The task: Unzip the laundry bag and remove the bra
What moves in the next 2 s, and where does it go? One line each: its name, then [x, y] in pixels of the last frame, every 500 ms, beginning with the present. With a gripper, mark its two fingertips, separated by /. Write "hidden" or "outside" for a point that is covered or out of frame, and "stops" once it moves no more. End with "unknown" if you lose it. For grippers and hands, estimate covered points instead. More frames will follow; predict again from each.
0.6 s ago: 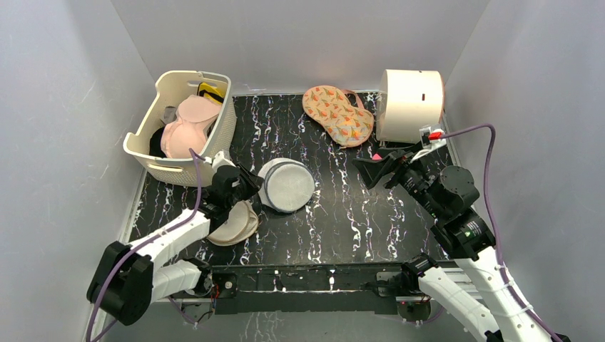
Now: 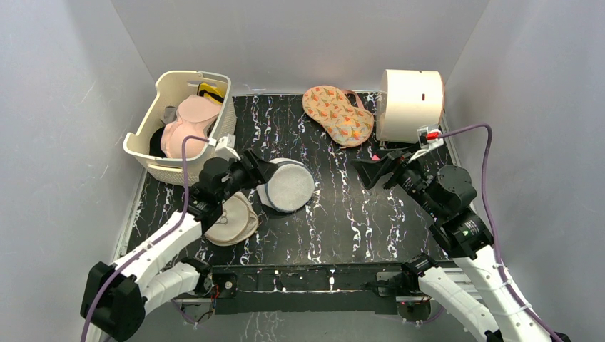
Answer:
robot's left gripper: [265, 169]/[277, 166] [288, 167]/[299, 163] [279, 182]/[292, 176] [262, 150]/[283, 148] [185, 118]/[217, 114]
robot's right gripper: [351, 160]/[373, 152] [351, 162]/[373, 153] [353, 162]/[374, 153] [349, 162]/[372, 156] [362, 142]/[392, 140]

